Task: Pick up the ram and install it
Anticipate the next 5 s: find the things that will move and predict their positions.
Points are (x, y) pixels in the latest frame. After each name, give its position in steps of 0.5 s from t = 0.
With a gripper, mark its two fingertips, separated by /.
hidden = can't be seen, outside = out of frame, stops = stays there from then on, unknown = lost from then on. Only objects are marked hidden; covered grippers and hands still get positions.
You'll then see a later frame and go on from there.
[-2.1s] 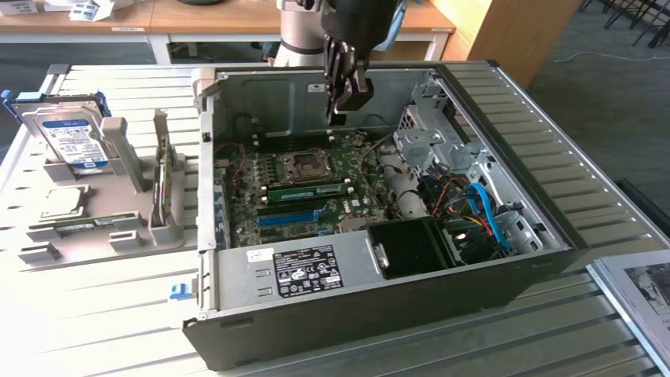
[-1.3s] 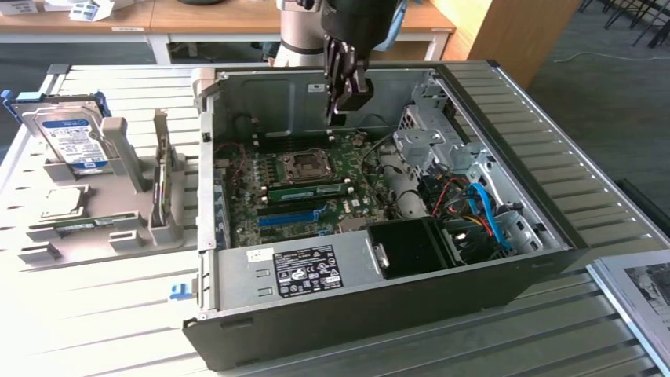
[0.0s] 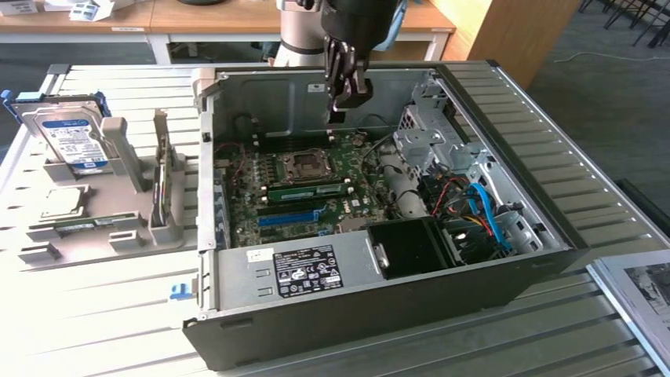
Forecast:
black robot gripper: (336, 123)/(335, 118) (336, 123)/(335, 118) (336, 123)/(335, 118) (337, 123)/(336, 118) (342, 122)/(341, 118) (349, 121)/(348, 117) (355, 121)/(354, 117) (361, 120)/(360, 116) stops

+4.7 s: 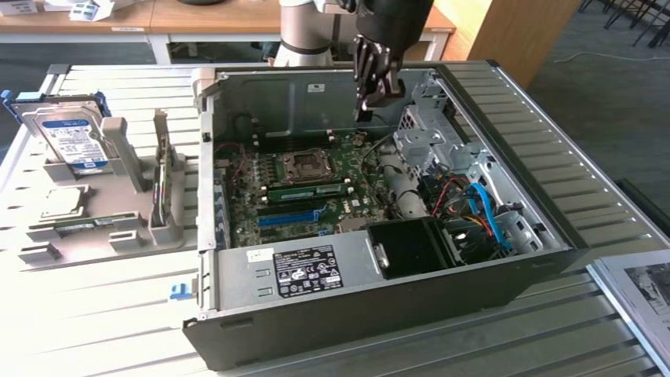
black robot gripper: (364, 121)/(363, 117) (364, 123)/(363, 119) (363, 125)/(362, 121) (362, 127)/(361, 123) (362, 129)/(361, 125) (361, 131)/(360, 127) (360, 133)/(359, 129) (360, 135)/(359, 131) (360, 137)/(359, 133) stops

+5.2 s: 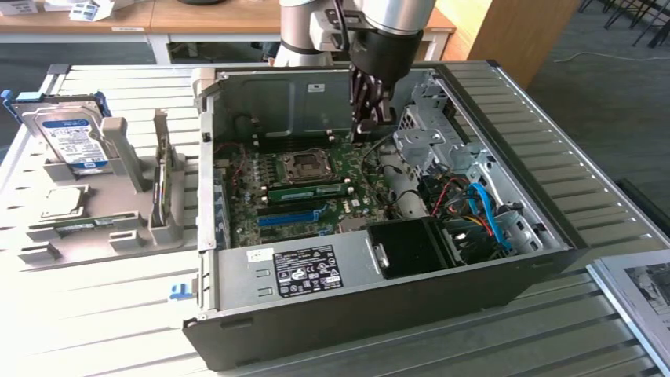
black robot gripper: (359, 141)/(358, 137) (359, 144)/(358, 140) (358, 146)/(357, 142) (358, 148)/(357, 144) (358, 150)/(356, 145) (357, 151)/(356, 147) (357, 153)/(356, 149) (357, 155)/(355, 151) (356, 157)/(355, 153) stops

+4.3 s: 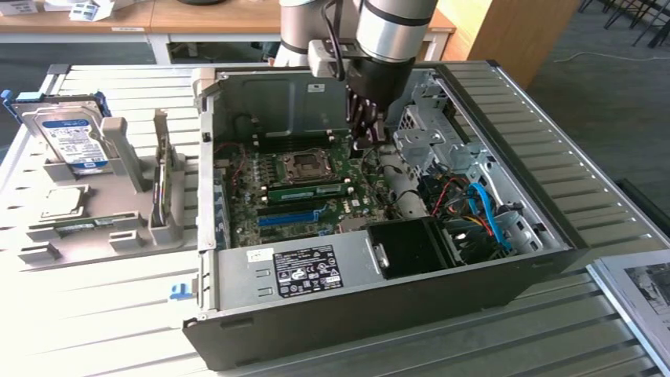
black robot gripper: (356, 158)/(355, 154) (355, 160)/(354, 156) (355, 162)/(354, 158) (354, 164)/(353, 160) (354, 166)/(353, 162) (354, 168)/(353, 164) (353, 170)/(352, 166) (353, 172)/(352, 168) (352, 174)/(351, 169) stops

